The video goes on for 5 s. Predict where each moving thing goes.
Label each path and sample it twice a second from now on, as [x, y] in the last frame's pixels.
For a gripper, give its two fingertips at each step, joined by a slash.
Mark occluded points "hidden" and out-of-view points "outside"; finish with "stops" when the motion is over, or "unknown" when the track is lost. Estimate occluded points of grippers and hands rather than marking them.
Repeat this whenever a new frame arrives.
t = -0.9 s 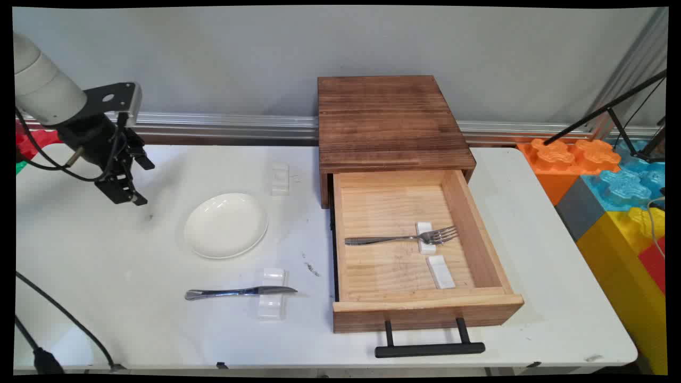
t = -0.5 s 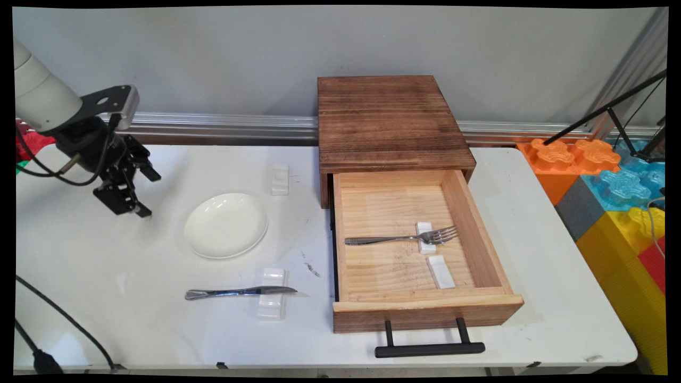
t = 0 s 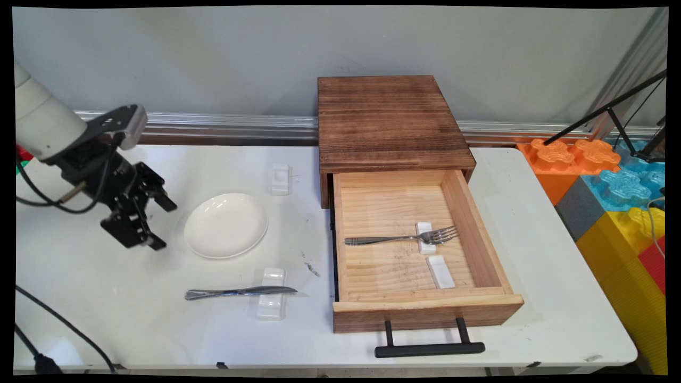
silver table knife: [240, 292] [240, 292] [240, 292] [240, 292] [240, 292] [241, 291] [242, 289] [240, 283] [237, 273] [240, 253] [262, 236]
black robot gripper: [163, 246]/[173, 207] [184, 277]/[194, 235] [207, 293]/[217, 251] [221, 301]/[230, 260] [231, 307]/[239, 265] [239, 303]/[244, 276] [243, 294]/[245, 286] [241, 288]/[243, 281] [238, 278]/[240, 271] [241, 259]/[244, 251] [262, 243]/[264, 234]

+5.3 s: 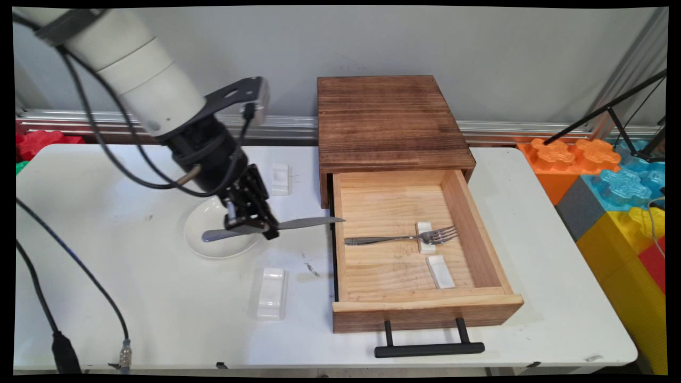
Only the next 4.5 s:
silver table knife: [273, 227] [314, 225] [356, 224] [391, 226] [412, 236] [418, 249] [419, 261] [417, 270] [414, 277] [412, 281]
black robot gripper: [273, 234]/[276, 224] [314, 234]/[315, 223] [356, 233]/[356, 222] [392, 235]/[391, 224] [412, 244]/[411, 234] [418, 256]/[416, 246] [418, 268]/[417, 259] [417, 276]/[416, 268] [416, 283]/[414, 270] [416, 287]/[413, 270]

